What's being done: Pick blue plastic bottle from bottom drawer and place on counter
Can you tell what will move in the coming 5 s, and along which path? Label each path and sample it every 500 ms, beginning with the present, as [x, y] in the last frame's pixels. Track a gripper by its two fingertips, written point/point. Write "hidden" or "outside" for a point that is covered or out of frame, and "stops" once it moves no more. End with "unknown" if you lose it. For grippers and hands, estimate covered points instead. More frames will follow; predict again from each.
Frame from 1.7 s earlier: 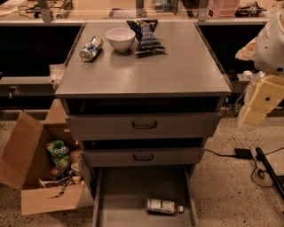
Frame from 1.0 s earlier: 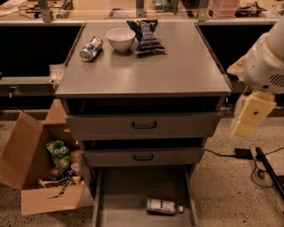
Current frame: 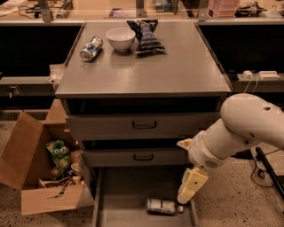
robot gripper with yellow fingers: [181, 201]/[177, 144] [178, 208]/[176, 154] [176, 216]/[174, 165] [173, 223]/[173, 175] [169, 225]/[170, 182] [166, 225]/[167, 188] [166, 225]/[168, 189] [167, 224]/[169, 189] [166, 220]/[169, 187] [165, 217]/[169, 185] [163, 216]/[166, 186]

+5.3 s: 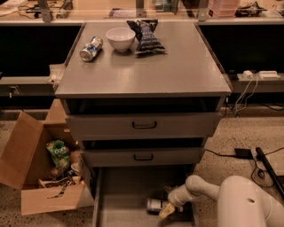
clear plastic bottle with blue-white label: [164, 207] [163, 207] [160, 209] [163, 203] [166, 197] [165, 199] [164, 198] [162, 195] [159, 192] [159, 184] [165, 166]
robot gripper with yellow fingers: [161, 217]/[164, 188] [155, 216]/[158, 195] [150, 215]/[154, 199] [153, 209]/[155, 193] [158, 204]/[157, 188] [157, 208]/[155, 190] [156, 207]/[154, 188] [154, 205]/[151, 184] [152, 203]/[147, 181] [152, 195]/[147, 172] [157, 178]/[152, 153]

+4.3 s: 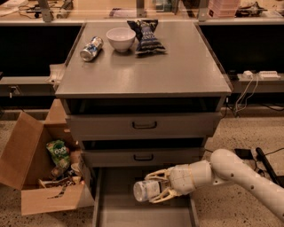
clear plastic bottle with blue-white label: [158, 190] [163, 172] [169, 154] [175, 135] [183, 115] [192, 95] [197, 77] [191, 67] [187, 64] [185, 63] [183, 61]
robot gripper with yellow fingers: [150, 201]/[145, 178] [155, 184]/[150, 159] [160, 166]/[155, 140] [166, 147]/[162, 121] [172, 125]/[170, 99] [178, 103]/[178, 78] [182, 84]/[183, 61] [176, 72]/[178, 51] [172, 68]/[175, 48] [169, 66]/[174, 48] [166, 61]/[172, 47]

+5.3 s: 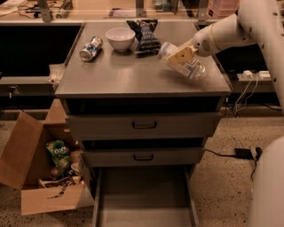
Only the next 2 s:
robot gripper with yellow fingers: [168, 61]/[173, 49] [168, 64]/[174, 52] [168, 64]/[174, 53] [168, 64]/[174, 51] [166, 67]/[173, 49]

